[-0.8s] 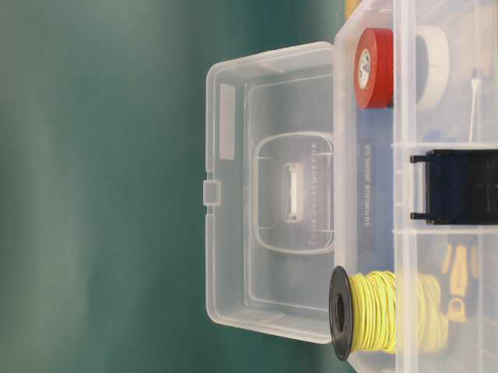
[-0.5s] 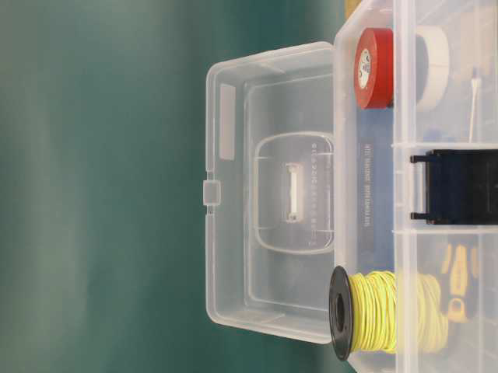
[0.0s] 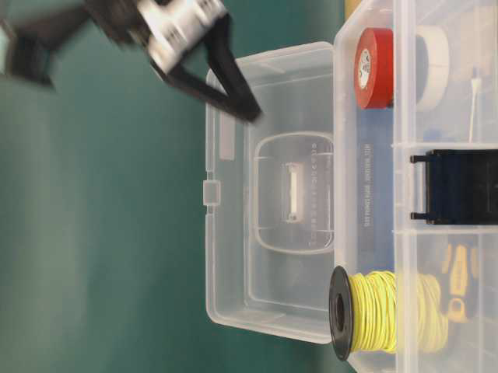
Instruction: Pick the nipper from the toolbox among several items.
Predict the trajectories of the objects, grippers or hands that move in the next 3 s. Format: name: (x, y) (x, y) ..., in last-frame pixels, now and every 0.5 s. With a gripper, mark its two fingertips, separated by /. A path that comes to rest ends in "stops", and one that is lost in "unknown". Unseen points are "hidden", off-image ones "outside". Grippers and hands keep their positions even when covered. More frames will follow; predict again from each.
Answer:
blue-handled nipper pliers: (442, 207) (442, 207) (442, 207) (415, 209) (336, 198) (266, 174) (352, 152)
black and white robot gripper: (258, 118)/(252, 120) (374, 164)/(364, 164) (432, 190)/(423, 188) (412, 190)/(406, 187) (329, 175)/(325, 169) (253, 155)/(250, 146) (331, 141)/(325, 131)

